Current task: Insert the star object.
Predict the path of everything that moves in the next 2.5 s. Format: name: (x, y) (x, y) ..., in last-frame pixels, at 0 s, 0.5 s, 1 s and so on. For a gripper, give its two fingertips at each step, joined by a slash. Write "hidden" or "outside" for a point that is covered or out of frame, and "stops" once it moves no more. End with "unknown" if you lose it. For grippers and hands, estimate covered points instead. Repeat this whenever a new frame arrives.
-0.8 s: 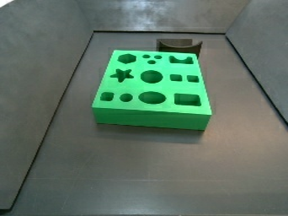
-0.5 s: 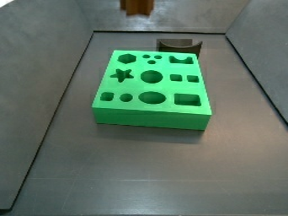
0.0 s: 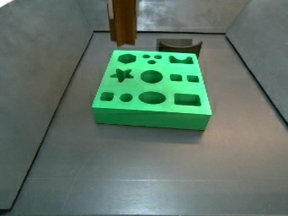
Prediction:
brown star-shaped peg: (123, 20) (124, 38) (124, 44) (124, 50) (124, 55) (123, 68)
robot gripper: (111, 18)/(138, 16) (114, 43)/(138, 40) (115, 50)/(137, 46) (116, 56)/(137, 52) (117, 63)/(137, 58) (116, 77)/(136, 70)

